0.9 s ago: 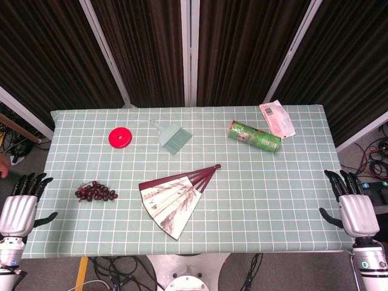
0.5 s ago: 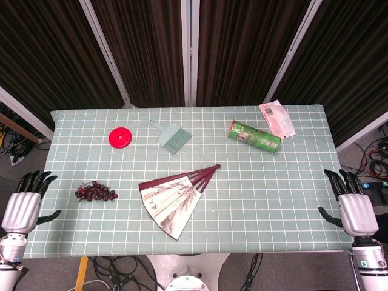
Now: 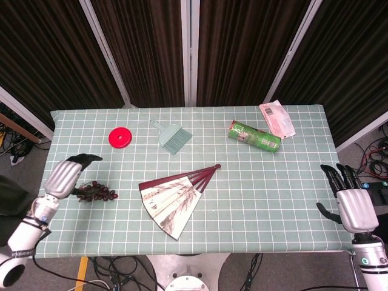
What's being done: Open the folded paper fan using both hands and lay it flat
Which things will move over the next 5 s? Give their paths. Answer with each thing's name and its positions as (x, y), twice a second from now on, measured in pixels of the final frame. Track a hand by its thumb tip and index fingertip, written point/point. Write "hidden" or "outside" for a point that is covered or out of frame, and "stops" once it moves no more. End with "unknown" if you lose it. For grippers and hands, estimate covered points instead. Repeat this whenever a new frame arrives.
paper folding fan with dark red ribs: (174, 198) (174, 198) (174, 198) (174, 198) (174, 198) (174, 196) (171, 187) (170, 170) (176, 174) stops
left robot hand: (90, 194)/(102, 159) (138, 182)/(146, 159) (155, 183)/(165, 163) (166, 186)/(174, 168) (172, 186)/(177, 173) (173, 180)/(175, 171) (169, 172)/(171, 163) (163, 164)/(163, 155) stops
right robot hand: (317, 203)/(321, 165) (319, 204)/(323, 165) (321, 204)/(326, 165) (324, 204)/(329, 166) (328, 205)/(335, 166) (328, 203)/(334, 164) (314, 202)/(318, 167) (273, 199)/(269, 180) (231, 186)/(228, 169) (209, 184)/(208, 167) (207, 174)/(206, 163)

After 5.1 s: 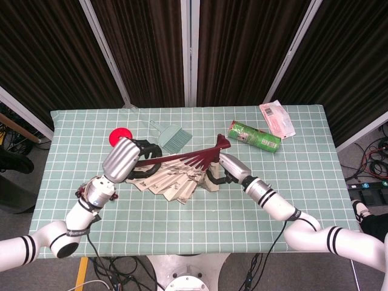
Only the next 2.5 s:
paper folding fan with dark red ribs: (178, 172) (193, 160) (203, 158) (205, 160) (220, 170) (217, 181)
left robot hand: (160, 164)/(160, 156) (150, 165)/(152, 159) (152, 170)/(157, 163) (155, 179)/(162, 173) (156, 187)/(168, 177) (142, 193)/(161, 167)
right robot hand: (207, 170)/(206, 161) (233, 152)/(229, 146) (248, 155)/(243, 147) (250, 164)/(245, 154) (257, 184)/(250, 168) (259, 203)/(250, 170)

